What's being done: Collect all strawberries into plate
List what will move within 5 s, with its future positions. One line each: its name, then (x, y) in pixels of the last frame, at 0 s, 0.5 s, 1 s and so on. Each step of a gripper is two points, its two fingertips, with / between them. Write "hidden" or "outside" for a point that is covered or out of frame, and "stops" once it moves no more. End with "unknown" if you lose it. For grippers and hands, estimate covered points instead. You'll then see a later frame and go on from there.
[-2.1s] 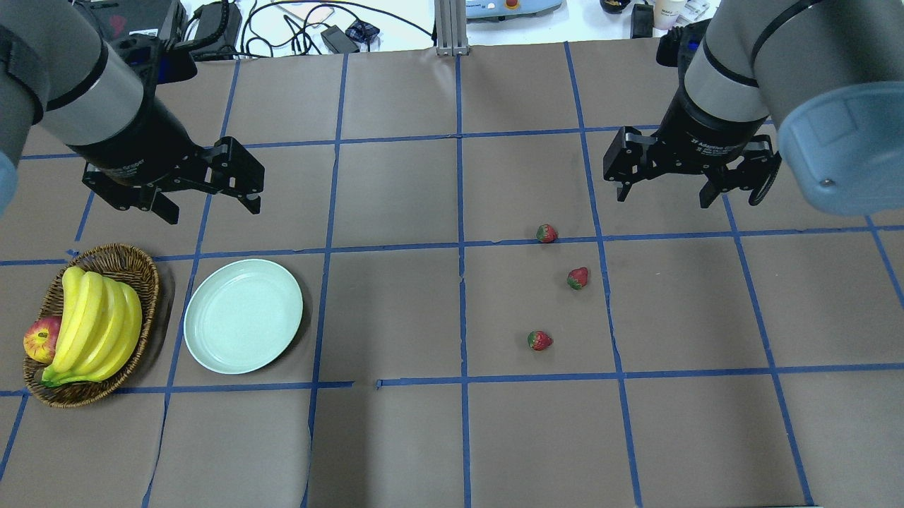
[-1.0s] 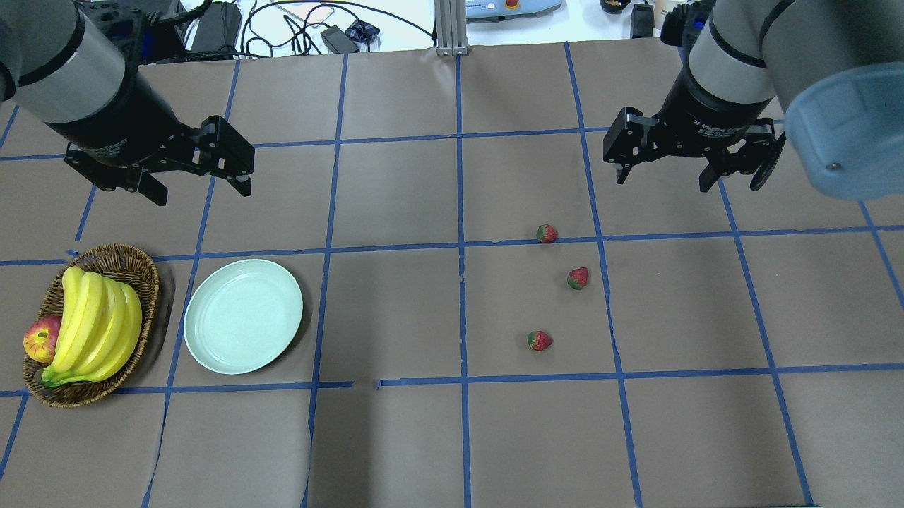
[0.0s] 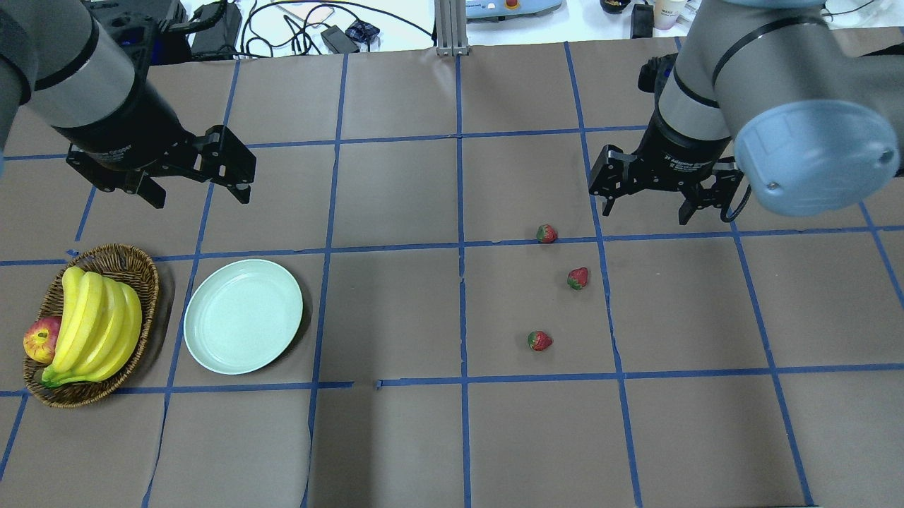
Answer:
red strawberry: (578, 278) (578, 278) (578, 278) (578, 278) (578, 278) (582, 275) (538, 245) (469, 258) (431, 278) stops
robot's right gripper: (608, 209)/(678, 219) (571, 223)/(631, 237) (556, 260)/(609, 274) (555, 274)/(606, 288) (560, 278)/(601, 289) (570, 279)/(587, 284) (532, 245)/(550, 252) (458, 258)/(475, 267) (418, 279)/(433, 289) (405, 274)/(441, 295) (448, 245)/(495, 269)

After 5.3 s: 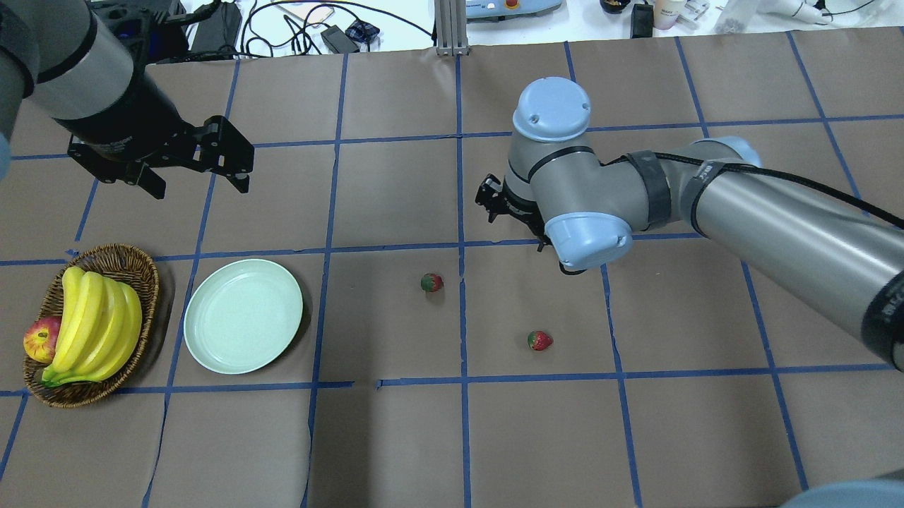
red strawberry: hidden (547, 233) (547, 233) (547, 233) hidden hidden (562, 223) stops
robot's left gripper: (167, 193)/(244, 186) (217, 200)/(287, 183) (224, 183)/(294, 172) (212, 190)/(285, 184) (210, 191)/(284, 186) (210, 191)/(284, 186) (209, 193)/(282, 188) (210, 193)/(283, 188) (208, 190)/(279, 186) (216, 192)/(275, 189) (207, 191)/(281, 186)
robot's right gripper: (496, 220)/(540, 247) (525, 215)/(554, 254) (528, 220)/(552, 257) (539, 220)/(562, 256) (520, 232)/(532, 252) (530, 239)/(530, 239) (551, 223)/(564, 239) (546, 209)/(576, 245) (553, 209)/(582, 244) (554, 219)/(575, 246) (552, 228)/(562, 240)

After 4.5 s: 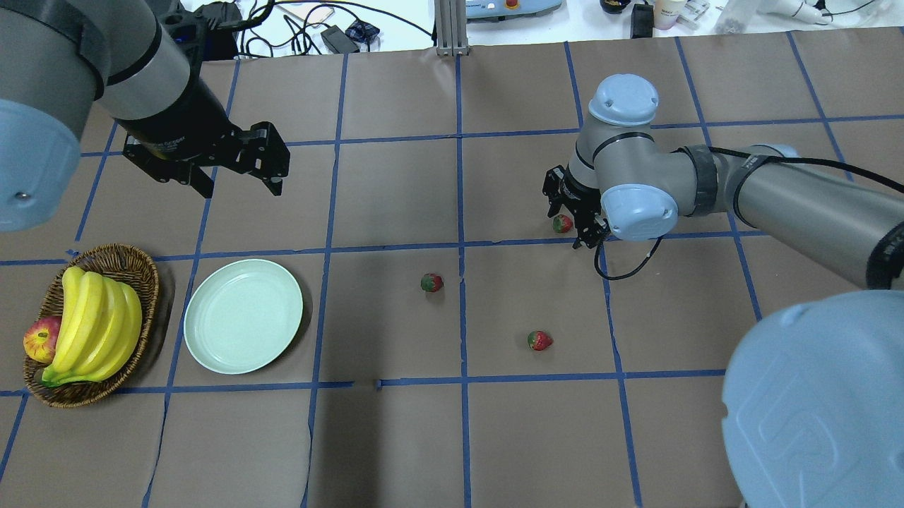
red strawberry: (562, 223) (562, 223) (535, 225) (470, 240) (398, 266) (391, 285) (375, 309) (364, 320) stops
robot's right gripper: (554, 218)/(576, 246) (552, 228)/(562, 240) (547, 220)/(557, 233) (453, 241)/(464, 256) (381, 266)/(391, 281) (379, 279)/(390, 293) (374, 253)/(402, 291) (437, 229)/(478, 266) (506, 274)/(560, 296) (539, 307)/(584, 339) (528, 317)/(564, 355)

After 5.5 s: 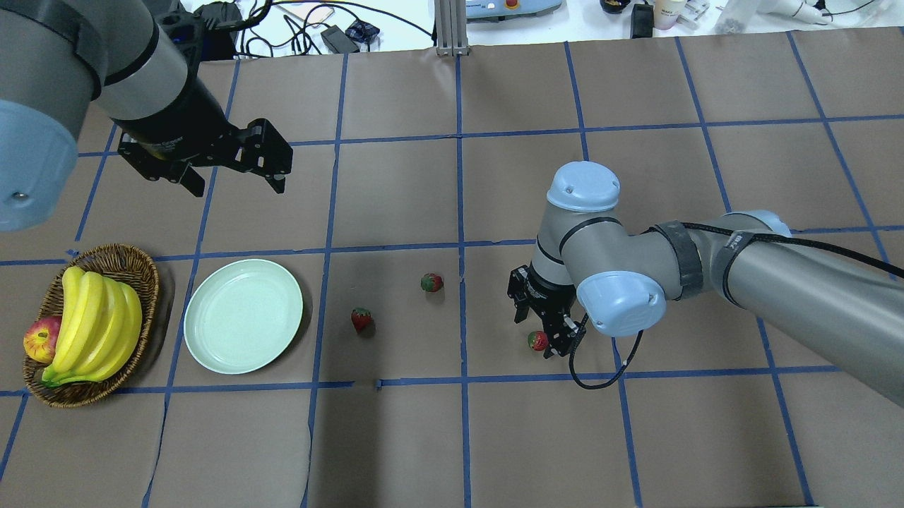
red strawberry: (540, 340) (529, 317) (516, 294) (460, 274) (425, 283) (393, 288) (367, 288) stops
robot's left gripper: (205, 191)/(279, 186) (205, 191)/(279, 186) (204, 190)/(278, 185) (204, 190)/(278, 186) (204, 190)/(278, 185) (204, 190)/(278, 185) (212, 202)/(283, 197) (253, 253)/(317, 245) (301, 273)/(355, 266) (327, 271)/(375, 263) (347, 277)/(395, 268)
robot's right gripper: (519, 321)/(549, 357) (525, 333)/(537, 347) (507, 292)/(518, 307) (441, 271)/(453, 286) (402, 281)/(413, 295) (393, 279)/(414, 304) (419, 244)/(457, 282) (512, 230)/(566, 260) (605, 235)/(675, 246) (655, 233)/(734, 233) (660, 221)/(742, 221)

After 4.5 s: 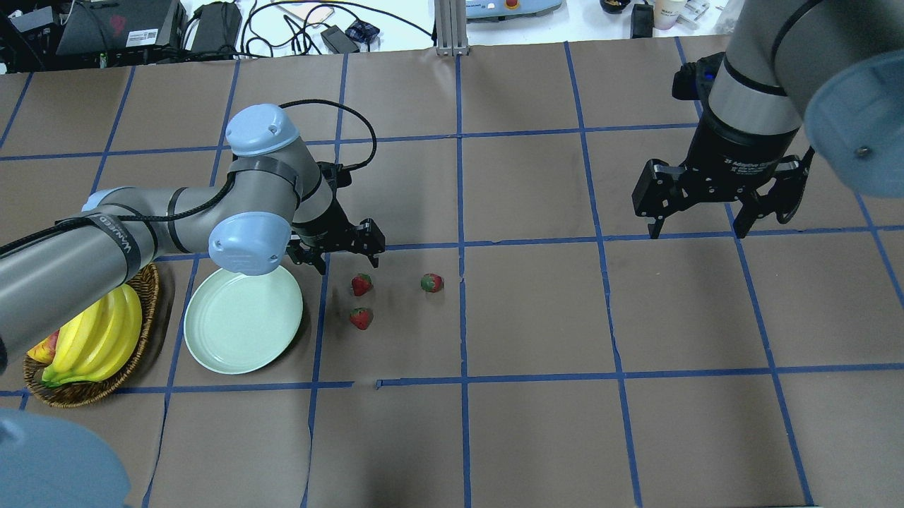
red strawberry: (362, 285) (362, 285) (362, 285) (362, 285) (362, 281) (344, 276) (281, 284) (243, 322) (230, 351) (213, 329) (216, 327)
robot's left gripper: (327, 271)/(375, 263) (347, 277)/(395, 268) (334, 281)/(382, 274) (333, 284)/(381, 277) (347, 286)/(384, 280) (347, 271)/(365, 269) (262, 291)/(282, 290) (239, 317)/(262, 315) (227, 311)/(279, 305) (300, 307)/(350, 291) (324, 318)/(373, 300)
robot's right gripper: (654, 233)/(733, 234) (661, 222)/(743, 221) (629, 198)/(708, 201) (605, 201)/(684, 203) (608, 191)/(686, 194) (608, 191)/(686, 193) (607, 191)/(685, 193) (607, 187)/(685, 190) (602, 174)/(680, 178) stops

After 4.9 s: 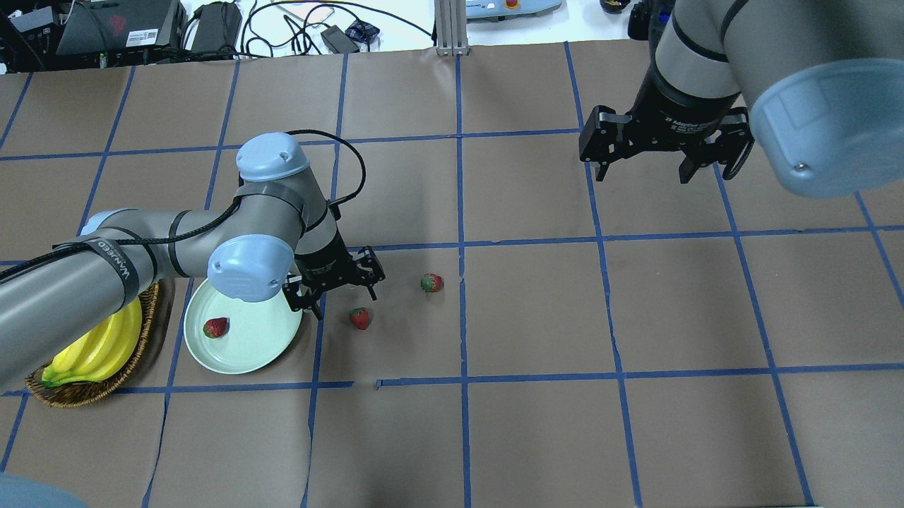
red strawberry: (360, 319) (360, 319) (347, 307) (318, 293) (266, 288) (269, 297) (269, 278) stops
robot's left gripper: (323, 316)/(372, 297) (335, 324)/(381, 307) (351, 319)/(372, 313) (312, 289)/(329, 287) (254, 295)/(271, 295) (252, 308)/(285, 305) (312, 292)/(359, 272) (382, 280)/(424, 253) (400, 288)/(443, 264) (408, 290)/(442, 269) (419, 294)/(447, 277)

